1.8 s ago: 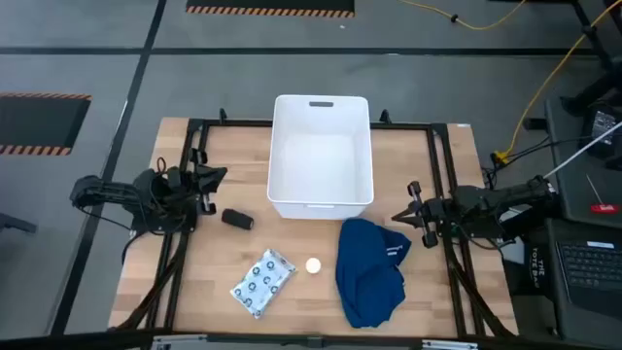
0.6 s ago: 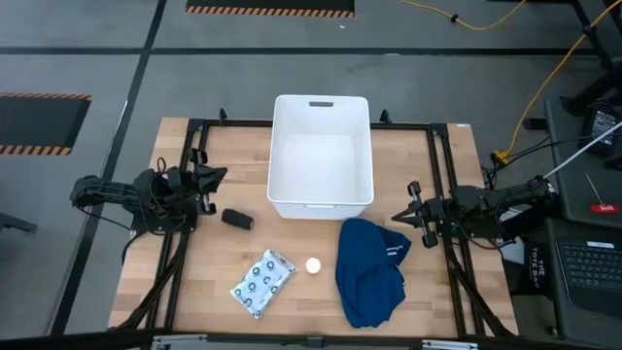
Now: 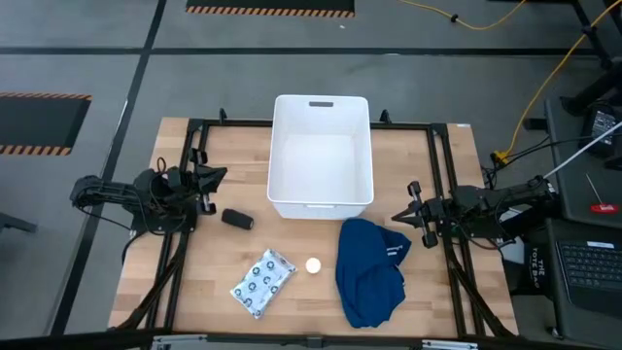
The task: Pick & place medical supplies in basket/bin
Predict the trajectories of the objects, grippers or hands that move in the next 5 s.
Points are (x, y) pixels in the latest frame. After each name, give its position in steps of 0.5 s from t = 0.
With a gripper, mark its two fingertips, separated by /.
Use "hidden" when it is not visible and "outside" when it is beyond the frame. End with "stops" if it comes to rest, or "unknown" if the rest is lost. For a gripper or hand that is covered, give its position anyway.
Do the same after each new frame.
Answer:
robot's left gripper: (227, 169)/(227, 170) (227, 169)/(227, 170) (227, 169)/(227, 170) (227, 169)/(227, 170) (227, 169)/(227, 170) (227, 169)/(227, 170) (227, 169)/(227, 170) (227, 170)/(227, 171) (230, 173)/(230, 173) (237, 172)/(237, 172) (239, 181)/(239, 181)

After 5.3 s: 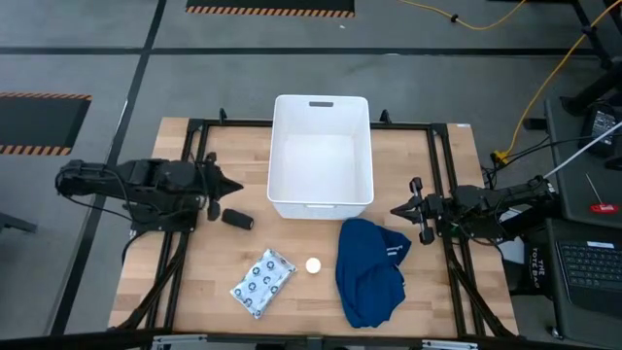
robot's left gripper: (244, 188)/(244, 188) (234, 205)/(234, 205) (233, 205)/(233, 212) (230, 202)/(230, 218) (226, 211)/(226, 226) (228, 213)/(228, 229) (231, 209)/(231, 225) (237, 212)/(237, 228) (236, 215)/(236, 229) (239, 223)/(238, 234) (237, 226)/(235, 237)

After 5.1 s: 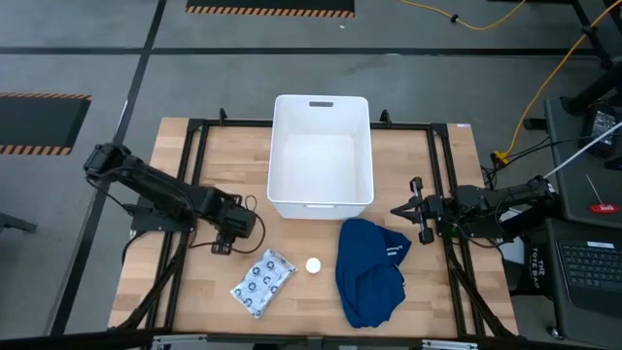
black bandage roll: (241, 222) (248, 227) (256, 231) (251, 204) (247, 176) (268, 152) (301, 131) (313, 120) (316, 125) (316, 131) (314, 135)
robot's left gripper: (238, 226)/(235, 237) (256, 222)/(253, 233) (267, 229)/(262, 241) (262, 204)/(259, 218) (252, 166)/(256, 181) (274, 135)/(281, 147) (307, 122)/(311, 134) (313, 111)/(316, 123) (320, 125)/(320, 137) (317, 132)/(317, 143) (309, 136)/(309, 146)

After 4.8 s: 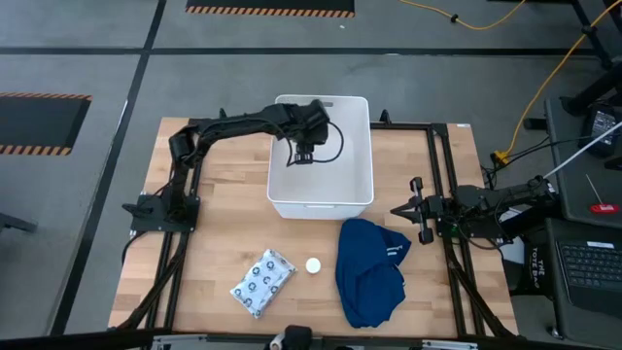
robot's left gripper: (311, 135)/(311, 145) (308, 141)/(307, 151) (309, 142)/(309, 153) (303, 130)/(303, 144) (307, 130)/(307, 143) (298, 126)/(299, 129) (277, 125)/(277, 125) (285, 141)/(285, 141) (280, 171)/(280, 171) (271, 183)/(271, 183) (271, 183)/(271, 184)
robot's right gripper: (391, 213)/(391, 212) (391, 213)/(391, 212) (391, 213)/(391, 212) (391, 213)/(391, 212) (391, 213)/(391, 212) (391, 213)/(391, 212) (391, 213)/(391, 212) (391, 213)/(391, 212) (391, 212)/(390, 211) (390, 209)/(390, 209) (395, 226)/(395, 226)

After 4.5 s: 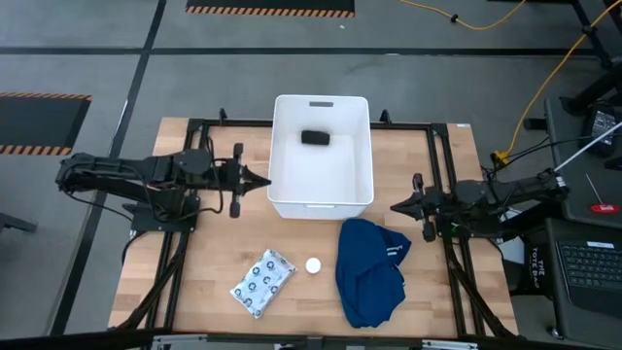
robot's right gripper: (390, 209)/(390, 209) (395, 226)/(395, 226) (400, 258)/(400, 258) (409, 277)/(409, 276) (405, 283)/(410, 273) (399, 290)/(407, 274) (397, 292)/(405, 275) (395, 292)/(403, 276) (395, 293)/(403, 276) (392, 281)/(402, 266) (392, 282)/(402, 266)

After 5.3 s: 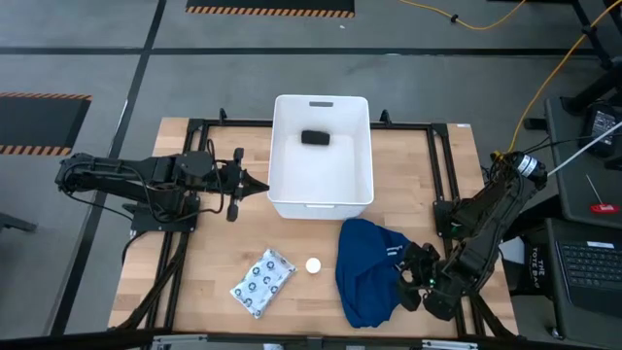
robot's right gripper: (390, 283)/(401, 268) (384, 275)/(395, 260) (380, 278)/(395, 260) (380, 280)/(394, 262) (384, 284)/(399, 265) (382, 288)/(397, 270) (380, 288)/(395, 270) (374, 300)/(386, 281) (372, 303)/(384, 284) (372, 303)/(384, 284) (374, 299)/(388, 280)

